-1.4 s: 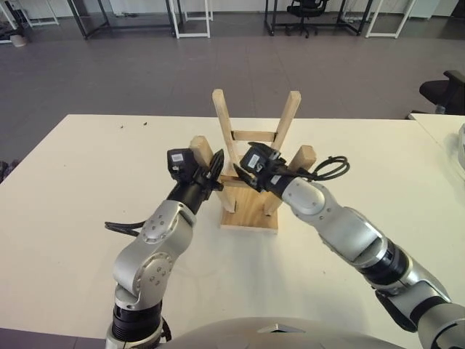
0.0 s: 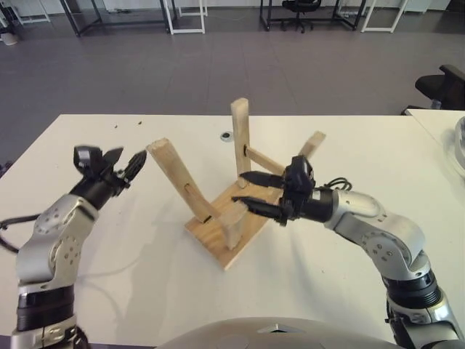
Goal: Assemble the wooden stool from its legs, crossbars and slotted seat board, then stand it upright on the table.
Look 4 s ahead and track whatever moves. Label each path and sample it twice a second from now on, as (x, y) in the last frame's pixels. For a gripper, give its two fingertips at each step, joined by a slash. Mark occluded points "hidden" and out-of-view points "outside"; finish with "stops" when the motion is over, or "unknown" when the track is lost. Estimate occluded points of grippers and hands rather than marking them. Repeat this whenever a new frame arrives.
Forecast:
wooden stool: (232, 193) (232, 191) (233, 190) (239, 178) (247, 172) (251, 189) (251, 189) (255, 175) (258, 207)
left gripper: (145, 151)/(123, 148) (169, 184)/(151, 175) (187, 214)/(173, 201) (184, 220)/(168, 206) (178, 222)/(163, 206) (180, 241)/(171, 221) (209, 228)/(202, 212) (194, 182)/(189, 178) (202, 178)/(195, 183)
right gripper: (232, 198)/(239, 174) (261, 213)/(270, 193) (285, 228)/(296, 212) (294, 226)/(308, 212) (313, 219)/(325, 202) (318, 237)/(325, 216) (294, 228)/(303, 212) (322, 186)/(326, 183) (332, 189)/(335, 193)

